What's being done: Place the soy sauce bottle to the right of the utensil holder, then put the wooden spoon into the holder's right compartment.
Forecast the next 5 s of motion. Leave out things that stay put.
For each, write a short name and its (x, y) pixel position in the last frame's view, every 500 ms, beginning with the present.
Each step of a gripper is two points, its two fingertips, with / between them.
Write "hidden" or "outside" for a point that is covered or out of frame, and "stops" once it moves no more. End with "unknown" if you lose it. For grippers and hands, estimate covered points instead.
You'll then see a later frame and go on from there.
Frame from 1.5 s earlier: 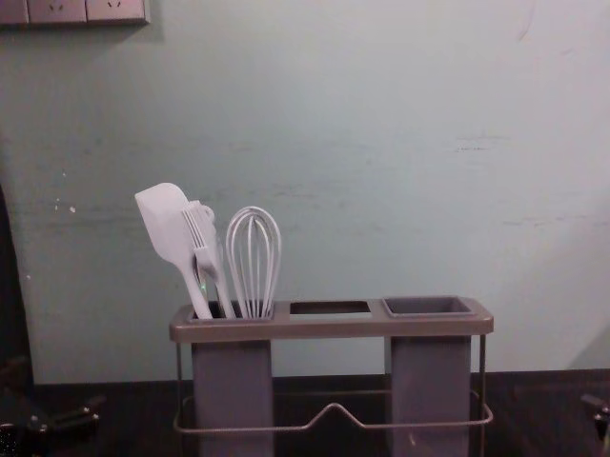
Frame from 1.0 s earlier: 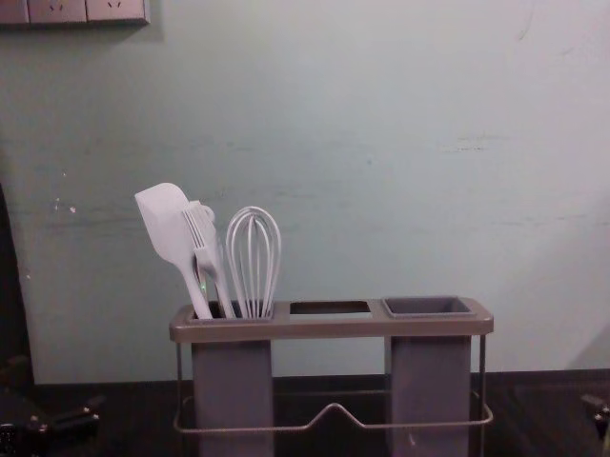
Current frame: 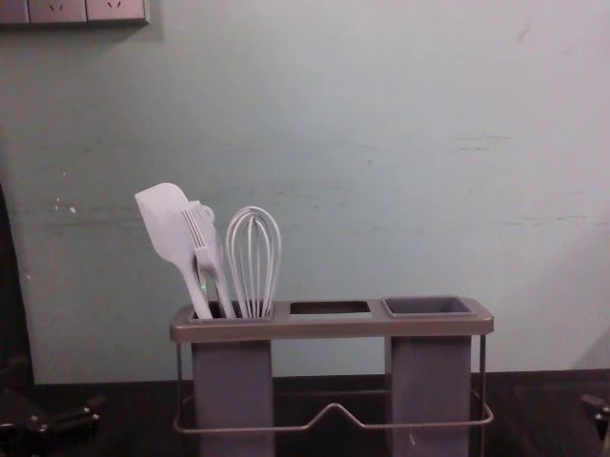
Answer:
soy sauce bottle with red cap: hidden hidden hidden hidden hidden hidden hidden hidden hidden (607, 424) (580, 386)
right gripper: (585, 401)/(608, 367) outside outside outside (561, 411)/(608, 393) (563, 403)/(608, 387) (569, 389)/(608, 376) (588, 375)/(608, 367) (605, 355)/(608, 354) (596, 326)/(608, 326) (548, 298)/(593, 296)

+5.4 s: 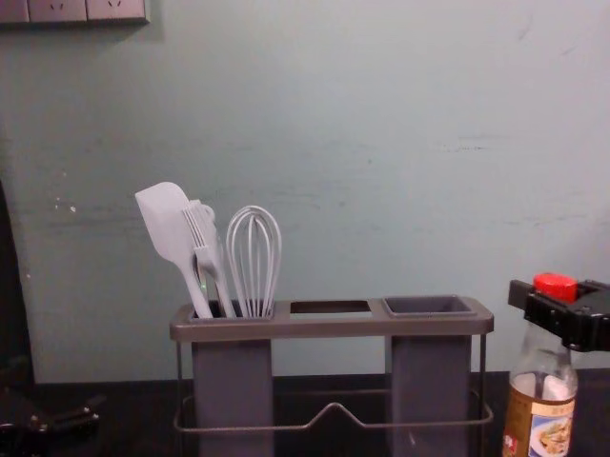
soy sauce bottle with red cap: (543, 382) (533, 383) (529, 387) (525, 390) stops
right gripper: (514, 293)/(559, 292) (506, 296)/(551, 295) (511, 260)/(569, 257) (516, 225)/(588, 218) (483, 223)/(555, 208) (410, 388)/(478, 350) (378, 455)/(447, 414) (376, 455)/(446, 428) outside outside outside

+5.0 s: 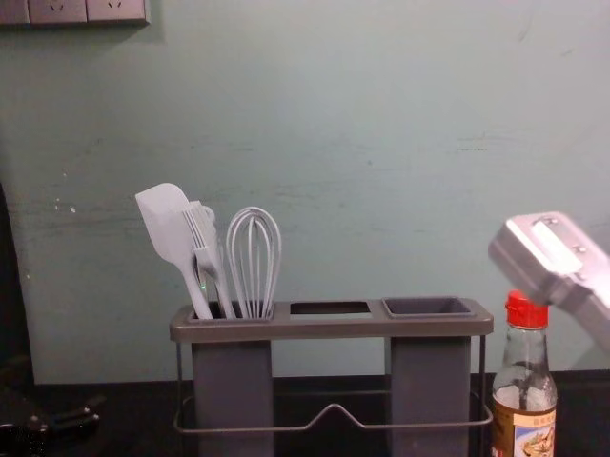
wooden spoon: hidden hidden hidden hidden hidden hidden hidden (487, 420) (519, 351) (523, 325) (499, 288)
right gripper: outside outside outside outside outside outside outside (398, 387)/(476, 356) (413, 269)/(499, 230) (421, 237)/(511, 198) (402, 197)/(490, 162)

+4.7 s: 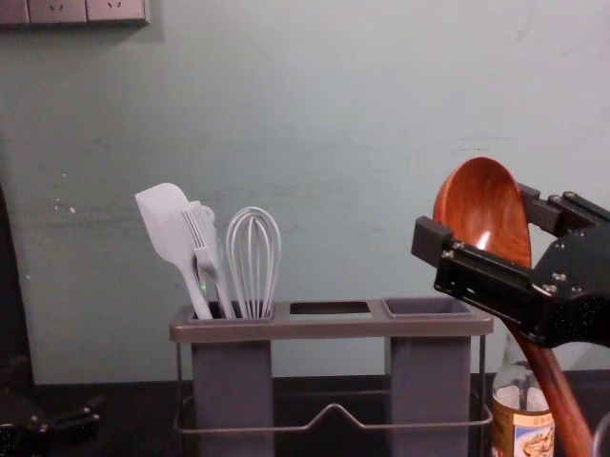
wooden spoon: (522, 325) (484, 263) (449, 201) (424, 153) (414, 159) (409, 211) (407, 256) (407, 285) (400, 322) stops
right gripper: (420, 237)/(510, 198) (390, 171)/(476, 139) (366, 109)/(448, 83) (355, 71)/(429, 48) (348, 84)/(417, 60) (346, 135)/(414, 110) (346, 181)/(412, 156) (352, 196)/(420, 169) (373, 158)/(445, 132) (473, 111)/(528, 92) (573, 64)/(608, 52)

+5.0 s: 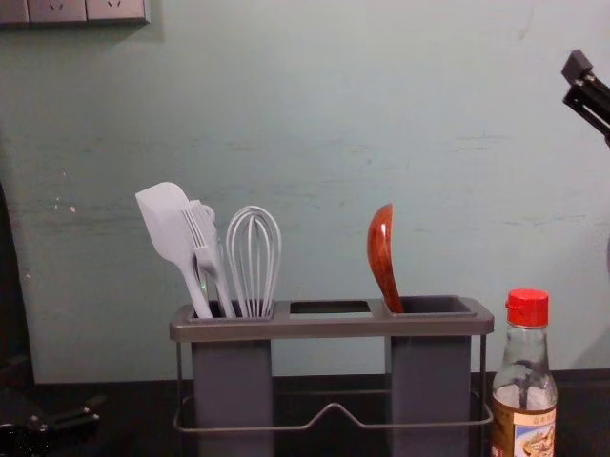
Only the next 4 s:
right gripper: (573, 64)/(608, 52) (580, 150)/(608, 139) (587, 237)/(608, 225) (575, 310)/(608, 297) (570, 343)/(608, 329) (569, 348)/(608, 333) stops

